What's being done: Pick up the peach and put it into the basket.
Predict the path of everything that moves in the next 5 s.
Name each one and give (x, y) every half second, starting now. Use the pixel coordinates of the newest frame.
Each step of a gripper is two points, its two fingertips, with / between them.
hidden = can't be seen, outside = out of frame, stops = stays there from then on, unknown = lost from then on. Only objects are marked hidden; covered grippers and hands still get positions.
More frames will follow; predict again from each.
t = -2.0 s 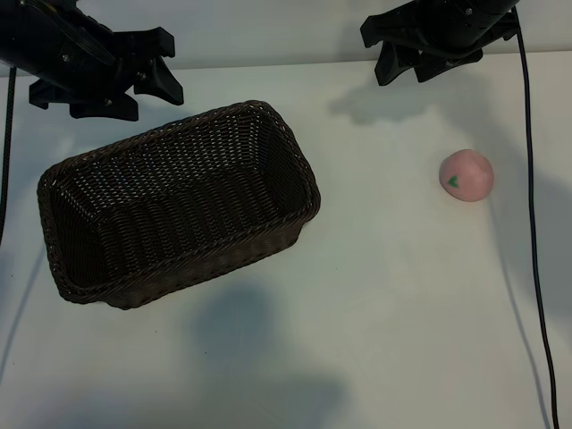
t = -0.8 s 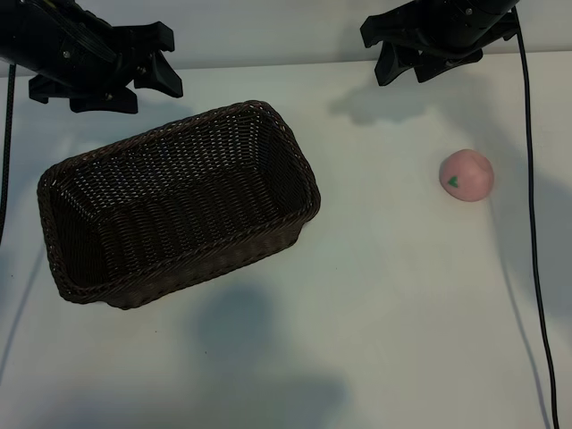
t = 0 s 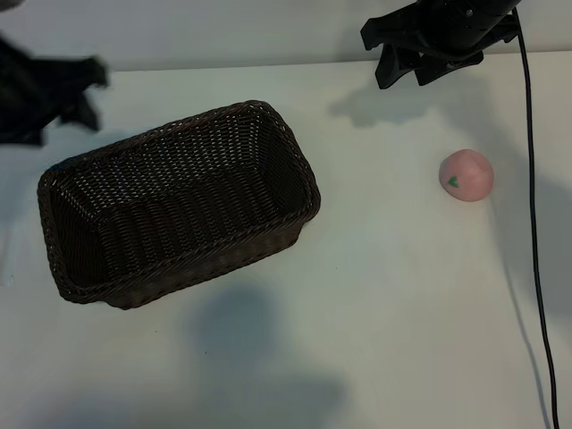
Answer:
dark brown wicker basket: (179, 204) (179, 204) (179, 204) (179, 204) (183, 202) (194, 196) (211, 185) (241, 167) (271, 150) (277, 162) (279, 164)
robot's left gripper: (47, 132)/(97, 118) outside/(37, 212) (12, 245)/(61, 226) (52, 253)/(95, 235) (71, 259)/(103, 246) (83, 251)/(101, 244) (102, 221)/(112, 216) (105, 168)/(115, 164) (174, 161)/(184, 158) (184, 179)/(194, 177) (164, 177)/(204, 167)
robot's right gripper: (382, 79)/(416, 77) (383, 81)/(417, 78) (384, 86)/(419, 83) (385, 89)/(420, 86) (386, 90)/(420, 87) stops

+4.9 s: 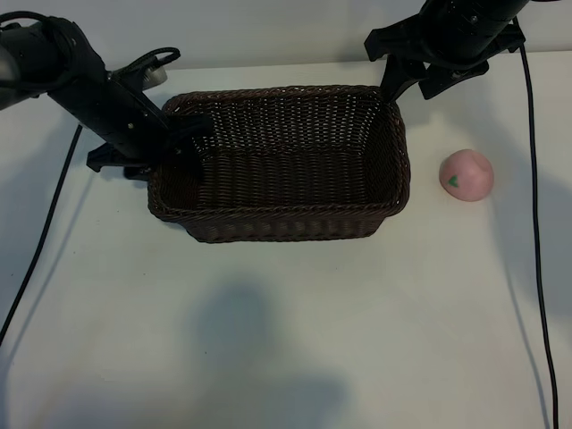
pink peach with green leaf: (467, 175) (467, 175) (467, 175) (467, 175) (467, 177) (467, 167) (467, 121) (402, 105) (311, 147) (301, 179) (303, 183)
robot's left gripper: (176, 183)/(204, 175) (109, 139)/(155, 133) (92, 130)/(138, 126) stops
robot's right gripper: (387, 94)/(421, 91) (386, 93)/(421, 90) (457, 93)/(500, 84) (464, 118)/(506, 112) (451, 162)/(489, 157) (465, 172)/(469, 172) (478, 97)/(481, 97) (391, 89)/(394, 88) (297, 139)/(300, 137) (292, 173)/(303, 169) (270, 124)/(308, 110)

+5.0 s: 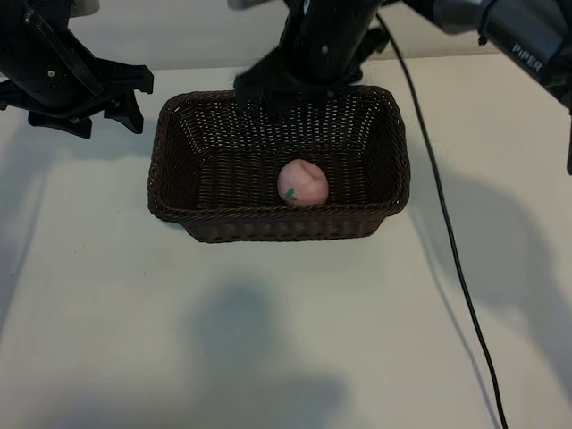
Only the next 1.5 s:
robot's right gripper: (272, 119)/(309, 104) (305, 79)/(342, 67) (367, 88)/(404, 78) (370, 88)/(406, 77)

